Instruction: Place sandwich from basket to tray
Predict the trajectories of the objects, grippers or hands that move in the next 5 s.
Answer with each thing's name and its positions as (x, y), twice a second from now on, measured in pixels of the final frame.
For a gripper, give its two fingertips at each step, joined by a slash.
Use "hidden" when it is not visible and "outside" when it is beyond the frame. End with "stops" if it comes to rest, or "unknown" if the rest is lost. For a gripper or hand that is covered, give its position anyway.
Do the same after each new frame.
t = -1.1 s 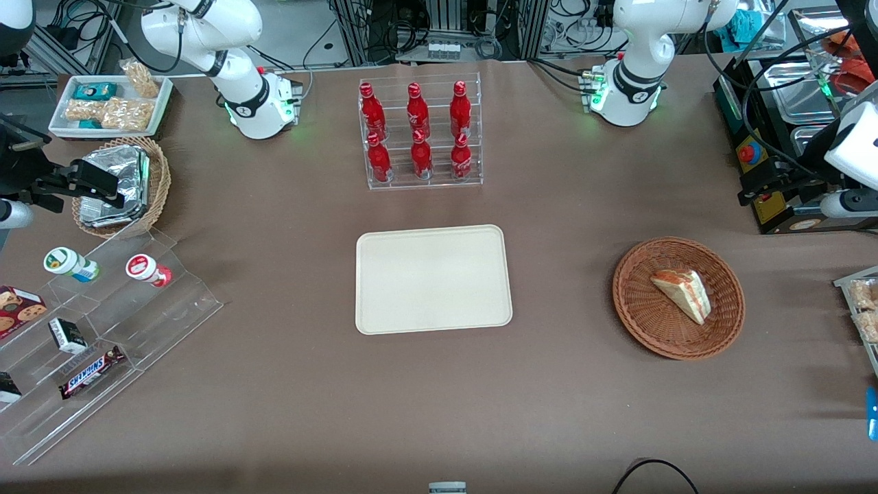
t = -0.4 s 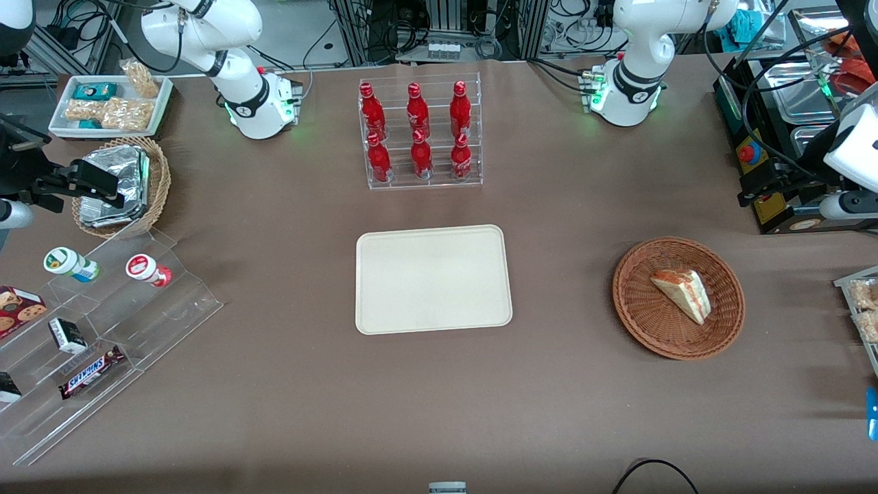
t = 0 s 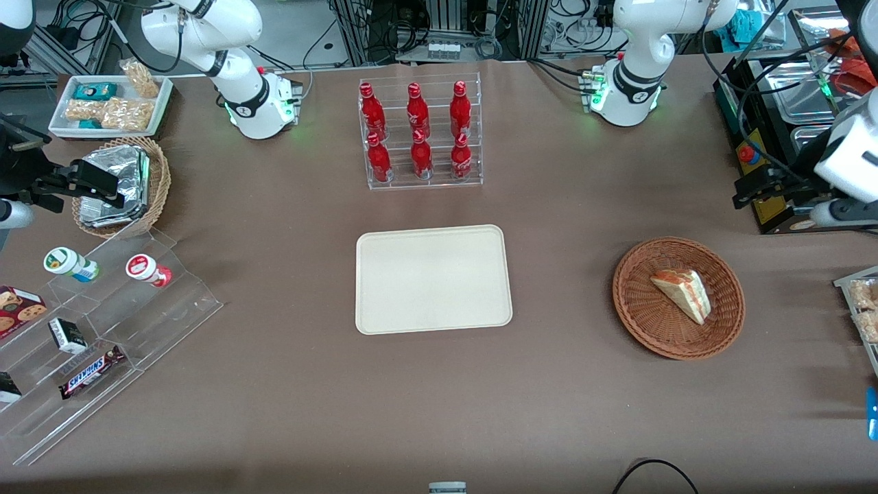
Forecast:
triangular sandwich: (685, 294) (685, 294) (685, 294) (685, 294) (680, 290) (628, 289) (537, 294) (454, 284) (432, 278) (427, 274) (426, 272)
gripper: (736, 205)/(790, 201) (711, 269)/(755, 263) (696, 292)/(729, 276) (688, 300)/(707, 271) (679, 294)/(688, 279) (653, 279)/(660, 276) (539, 277)/(545, 276) (451, 268)/(457, 267) (429, 265)/(434, 264) (413, 263)/(432, 259) (439, 259)/(478, 249)

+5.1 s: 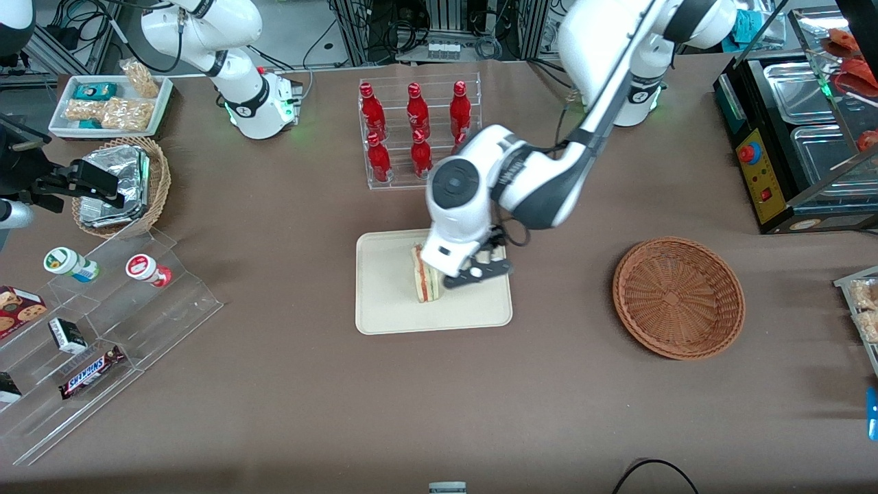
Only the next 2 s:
gripper: (453, 264)/(493, 252) (545, 278)/(587, 268) (631, 231)/(680, 225) (718, 191)/(774, 192) (759, 190)/(817, 187)

